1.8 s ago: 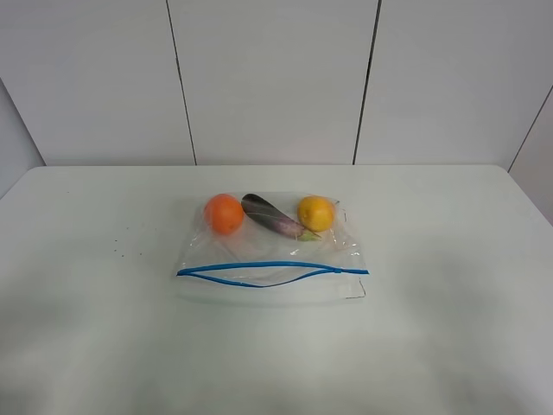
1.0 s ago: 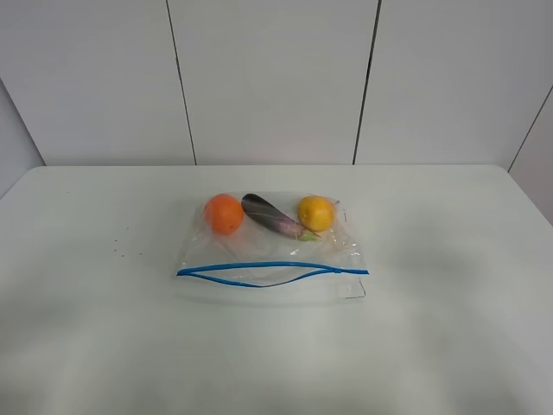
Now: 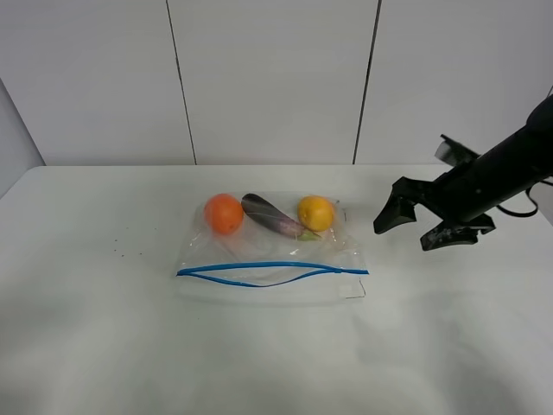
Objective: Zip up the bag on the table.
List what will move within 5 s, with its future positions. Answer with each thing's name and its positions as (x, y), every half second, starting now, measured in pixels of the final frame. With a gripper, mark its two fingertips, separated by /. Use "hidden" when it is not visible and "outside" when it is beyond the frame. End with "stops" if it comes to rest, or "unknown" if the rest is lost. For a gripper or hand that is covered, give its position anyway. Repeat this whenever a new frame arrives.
clear plastic bag with blue zipper: (271, 240) (271, 240) (271, 240) (271, 240) (270, 240) (267, 232) (265, 227) (266, 222) (266, 218) (266, 213) (266, 211)
orange: (224, 214) (224, 214) (224, 214) (224, 214) (223, 213) (224, 209) (224, 208) (226, 206) (229, 204) (231, 203) (233, 201)
right gripper: (375, 230)/(423, 247) (350, 243)/(382, 265) (336, 247)/(360, 267) (331, 246)/(348, 263) (333, 251)/(340, 262) (332, 248)/(336, 255) (331, 238)/(333, 245) (331, 229)/(333, 235) (332, 220)/(333, 226) (333, 211)/(333, 217) (333, 205)/(334, 211)

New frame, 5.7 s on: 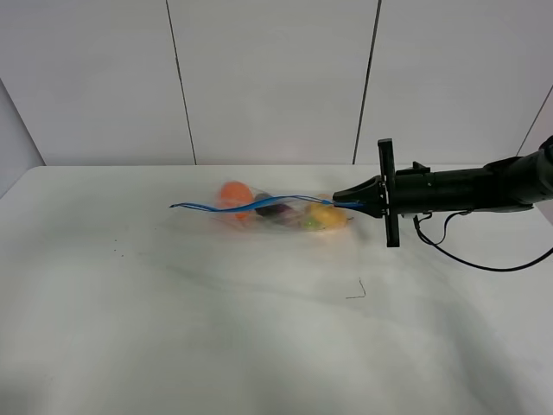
left gripper: outside outside (293, 198)/(270, 249) (307, 195)/(290, 242) (326, 192)/(315, 232) (326, 199)/(324, 220) (326, 204)/(326, 213) (317, 199)/(317, 204) (263, 181)/(261, 186) (212, 180)/(210, 186) (174, 178)/(169, 192)
right gripper: (334, 196)/(334, 203) (327, 196)/(328, 203) (321, 195)/(322, 202) stops

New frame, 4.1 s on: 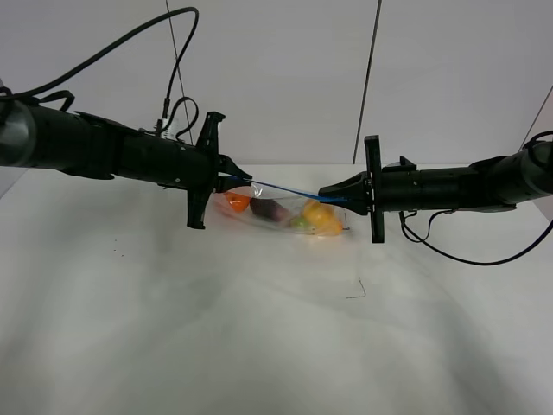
left gripper: (252, 177)/(251, 183) (204, 181)/(203, 187) (173, 175)/(166, 195) (153, 172)/(128, 196) (122, 182)/(77, 186) (105, 197)/(56, 195) outside outside outside outside outside

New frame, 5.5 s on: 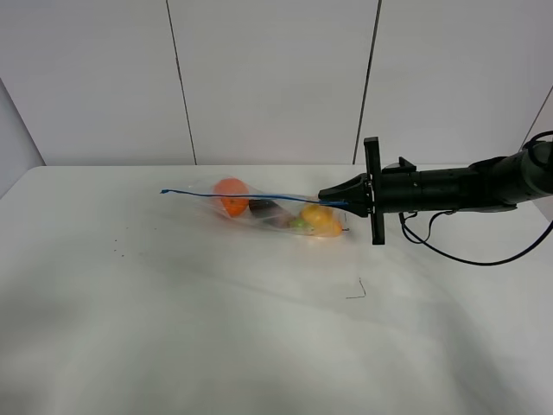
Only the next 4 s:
clear plastic bag with blue zipper: (263, 207) (259, 212) (255, 246) stops
orange: (231, 197) (230, 201) (224, 208) stops
purple eggplant: (274, 214) (272, 216) (272, 227) stops
yellow pear: (321, 220) (321, 220) (318, 232) stops
right gripper: (319, 195)/(319, 201) (315, 180)/(324, 226) (339, 208)/(377, 236) (393, 175)/(446, 181) (420, 205)/(482, 207) (473, 283)/(540, 284) (526, 324)/(551, 327) outside outside

